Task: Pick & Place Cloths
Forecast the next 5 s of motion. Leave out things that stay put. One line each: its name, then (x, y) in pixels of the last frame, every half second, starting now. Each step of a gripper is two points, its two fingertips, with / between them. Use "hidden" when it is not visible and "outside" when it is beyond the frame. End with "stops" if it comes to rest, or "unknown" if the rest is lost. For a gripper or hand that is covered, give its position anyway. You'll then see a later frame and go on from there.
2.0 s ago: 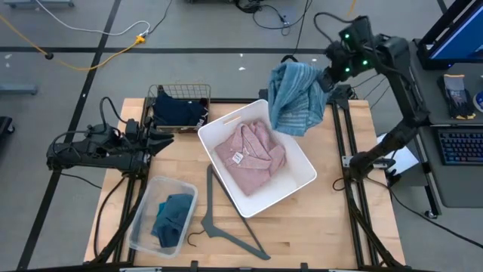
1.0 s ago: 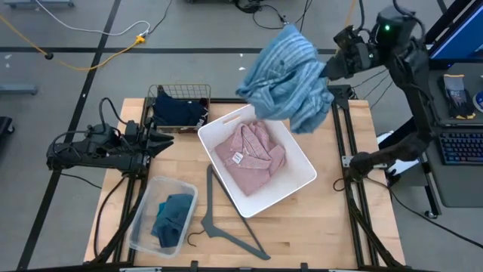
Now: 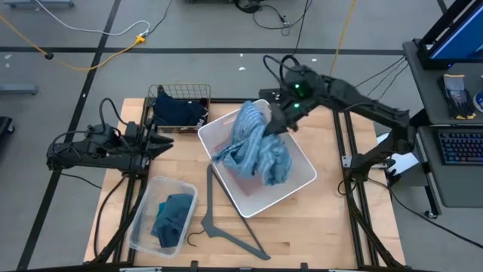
blue striped shirt: (254, 148) (238, 157) (247, 159) (248, 156) (250, 153) (251, 150) (251, 148) (252, 150) (261, 156) stops
robot's right gripper: (263, 136)/(263, 137) (246, 148)/(247, 148) (257, 152)/(258, 153) (260, 138)/(261, 140) (261, 137)/(262, 138) (260, 134)/(261, 136) (259, 133)/(260, 135) (257, 130)/(260, 134) (253, 110)/(253, 116) (254, 136)/(254, 136) (271, 158)/(272, 153)

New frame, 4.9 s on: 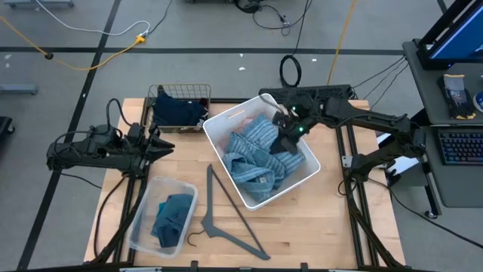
robot's right gripper: (269, 153)/(270, 149) (274, 168)/(272, 159) (273, 175)/(271, 163) (268, 177)/(266, 166) (267, 171)/(266, 162) (258, 151)/(258, 150) (269, 118)/(269, 118) (280, 120)/(280, 120) (283, 130)/(284, 129) (287, 123)/(289, 118) (302, 121)/(302, 121)

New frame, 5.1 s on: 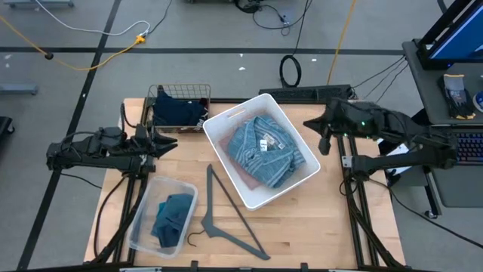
robot's left gripper: (178, 141)/(178, 145) (178, 142)/(178, 146) (178, 142)/(178, 146) (178, 142)/(178, 146) (178, 144)/(178, 148) (178, 144)/(178, 148) (178, 145)/(178, 150) (178, 147)/(178, 151) (179, 149)/(179, 153) (178, 152)/(178, 156) (189, 157)/(188, 161)
robot's right gripper: (303, 124)/(303, 124) (314, 133)/(314, 133) (319, 145)/(319, 145) (323, 153)/(323, 153) (320, 152)/(320, 152) (315, 141)/(315, 141) (310, 140)/(310, 140) stops

